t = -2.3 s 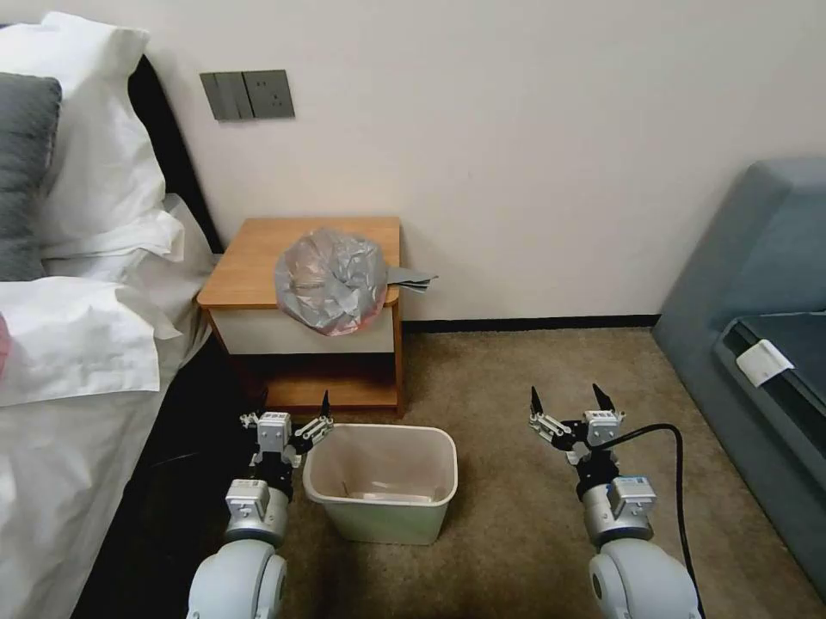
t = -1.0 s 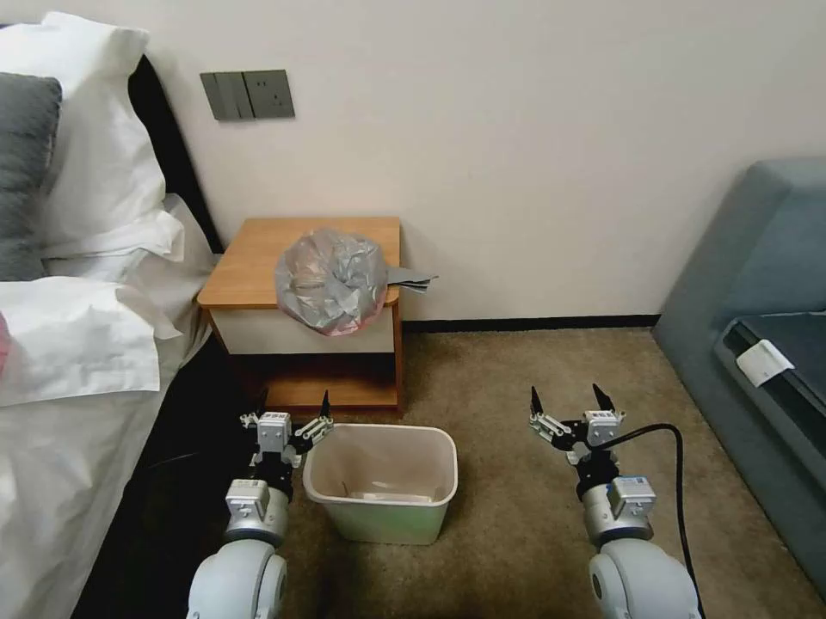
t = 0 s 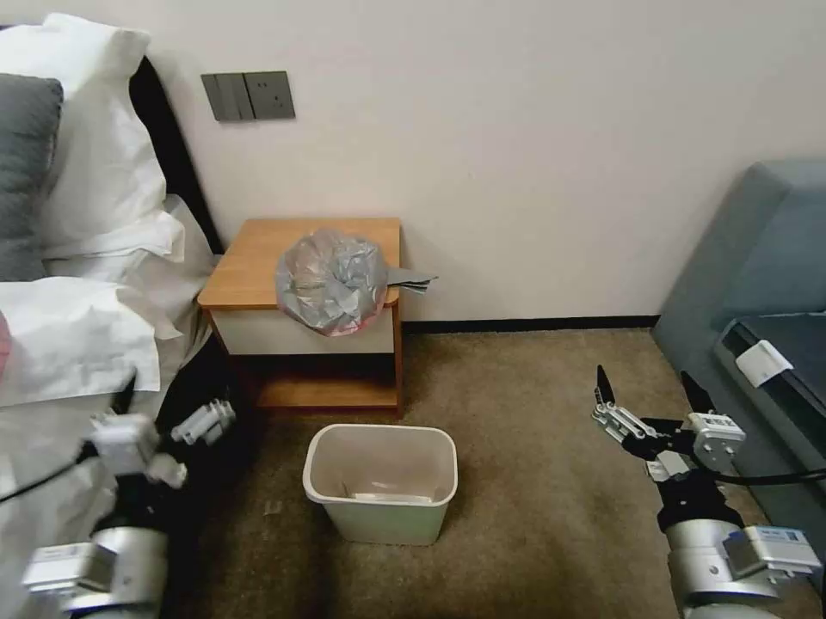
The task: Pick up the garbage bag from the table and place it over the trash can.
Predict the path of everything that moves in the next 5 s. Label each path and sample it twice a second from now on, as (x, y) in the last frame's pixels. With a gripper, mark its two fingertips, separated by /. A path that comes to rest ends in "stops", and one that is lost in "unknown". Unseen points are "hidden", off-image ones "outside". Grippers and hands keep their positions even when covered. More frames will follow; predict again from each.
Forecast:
gray plastic garbage bag: (336, 281) (336, 281) (336, 281) (336, 281) (336, 281) (336, 281) (334, 287) (332, 329) (328, 405) (316, 407) (309, 419)
robot's left gripper: (142, 378)/(227, 372) (163, 408)/(243, 405) (158, 408)/(241, 405) (151, 409)/(236, 404) (149, 415)/(236, 410) (146, 416)/(232, 409) (145, 417)/(231, 408) (147, 414)/(231, 406) (148, 403)/(231, 395) (145, 401)/(228, 392) (142, 401)/(225, 391)
robot's right gripper: (682, 377)/(600, 370) (605, 398)/(543, 390) (519, 366)/(496, 336) (457, 324)/(456, 283) (428, 309)/(424, 271) (415, 291)/(413, 266) (411, 282)/(410, 277) (408, 304)/(408, 304) (386, 365)/(386, 365) (373, 354)/(373, 353) (363, 351)/(363, 350)

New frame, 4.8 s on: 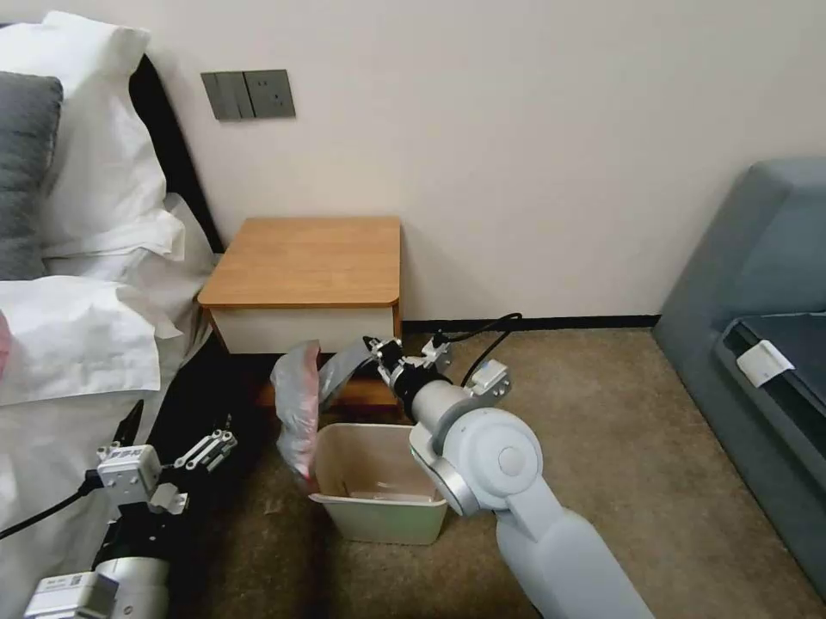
gray plastic garbage bag: (308, 407) (310, 437) (314, 476) (319, 480) (324, 484) (328, 484) (330, 483) (329, 483) (341, 481) (350, 478) (355, 477)
robot's left gripper: (143, 402)/(226, 393) (145, 399)/(227, 390) (151, 399)/(232, 390) (155, 400)/(234, 391) (161, 399)/(239, 390) (218, 403)/(288, 399) (267, 444)/(320, 438) (264, 457)/(297, 451) (289, 461)/(321, 457) (297, 455)/(324, 452) (305, 451)/(327, 449)
robot's right gripper: (366, 341)/(366, 341) (373, 378)/(373, 378) (399, 425)/(399, 424) (417, 453)/(408, 447) (440, 455)/(406, 432) (493, 444)/(452, 411) (528, 441)/(489, 404) (530, 443)/(491, 406) (539, 446)/(500, 409) (547, 448)/(508, 411) (547, 455)/(507, 417)

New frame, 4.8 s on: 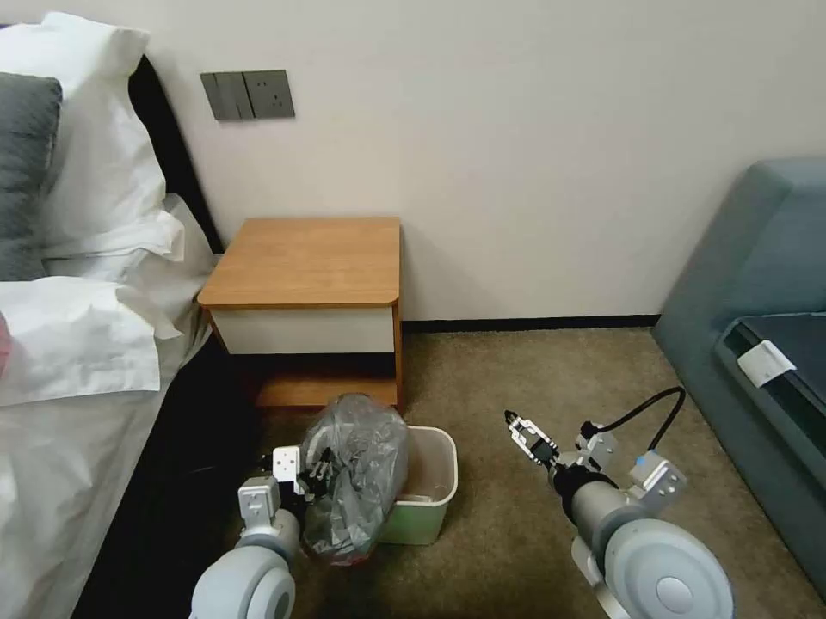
gray plastic garbage bag: (352, 477) (359, 476) (354, 454) (348, 442) (339, 436) (338, 432) (336, 430) (349, 413) (359, 406) (360, 413) (360, 414)
pale green trash can: (381, 481) (387, 480) (382, 445) (379, 437) (372, 429) (369, 427) (365, 426) (361, 426) (359, 423) (354, 417) (354, 414)
robot's left gripper: (303, 452)/(329, 449) (317, 457)/(325, 457) (311, 433)/(316, 432) (305, 412)/(310, 412) (294, 406)/(300, 406) (293, 403)/(299, 403) (287, 402)/(293, 402) (285, 409)/(290, 409) (278, 403)/(284, 403) (275, 400)/(280, 399) (279, 397)/(284, 396)
robot's right gripper: (547, 452)/(508, 414) (553, 455)/(513, 416) (533, 403)/(491, 379) (422, 388)/(379, 402) (393, 395)/(359, 403) (392, 402)/(357, 406) (370, 402)/(360, 404) (392, 359)/(392, 359) (439, 358)/(439, 358) (442, 384)/(438, 384) (469, 421)/(442, 417)

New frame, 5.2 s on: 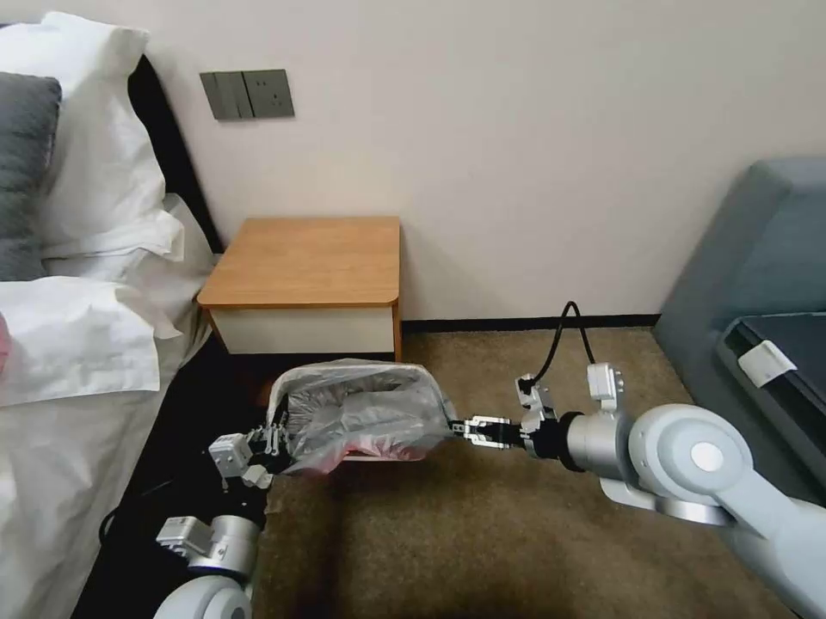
gray plastic garbage bag: (360, 414) (359, 423) (363, 422) (350, 422) (347, 421) (344, 416) (341, 410) (348, 414) (363, 421) (362, 415) (366, 414)
pale green trash can: (355, 414) (354, 413) (354, 412) (340, 409) (343, 410) (345, 411) (335, 411) (341, 417) (359, 425) (356, 419) (362, 417)
robot's left gripper: (279, 396)/(284, 395) (277, 395)/(282, 394) (277, 394)/(282, 393) (258, 394)/(263, 393) (263, 392)/(268, 391) (266, 391)/(272, 390) (250, 390)/(255, 389) (261, 396)/(267, 395) (290, 395)/(296, 395) (278, 392)/(284, 391) (285, 389)/(291, 388)
robot's right gripper: (482, 432)/(445, 428) (497, 442)/(451, 443) (514, 450)/(469, 450) (494, 434)/(454, 427) (481, 441)/(443, 430) (476, 435)/(437, 426) (501, 440)/(459, 443) (469, 353)/(425, 385) (350, 379)/(341, 414) (334, 407)/(333, 407) (338, 408)/(338, 408)

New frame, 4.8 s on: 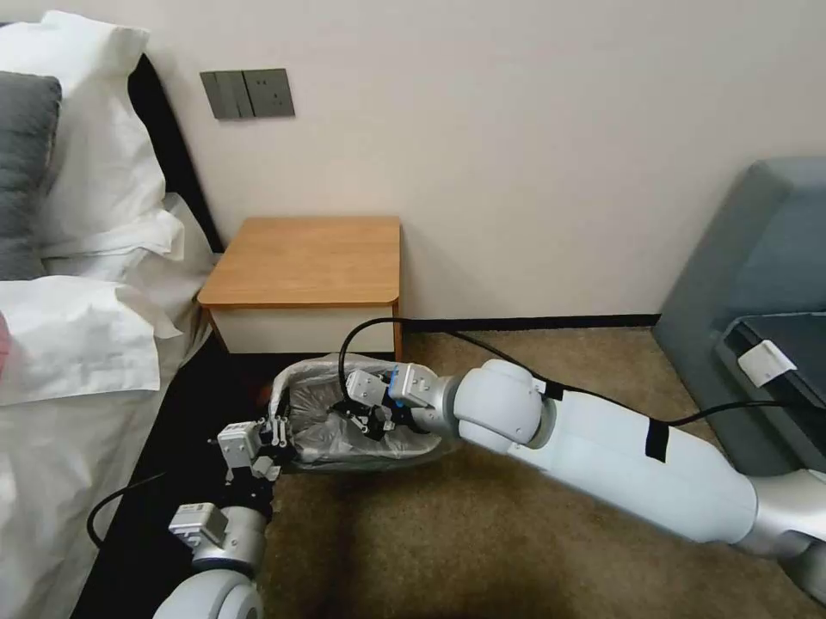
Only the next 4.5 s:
gray plastic garbage bag: (363, 414) (370, 414) (374, 415) (388, 439) (401, 463) (407, 471) stops
pale green trash can: (357, 418) (368, 417) (373, 418) (384, 441) (394, 465) (400, 474) stops
robot's left gripper: (280, 389)/(286, 389) (292, 383)/(298, 382) (298, 379)/(304, 379) (288, 390)/(294, 389) (322, 442)/(327, 440) (329, 461)/(338, 459) (308, 462)/(344, 455) (225, 424)/(290, 421) (213, 449)/(284, 443) (213, 449)/(284, 443)
robot's right gripper: (335, 408)/(335, 408) (351, 407)/(351, 408) (361, 401)/(361, 401) (355, 403)/(355, 403) (421, 360)/(410, 369) (459, 329)/(416, 356) (461, 333)/(407, 366) (544, 369)/(490, 390) (599, 435)/(535, 442) (597, 433)/(533, 441)

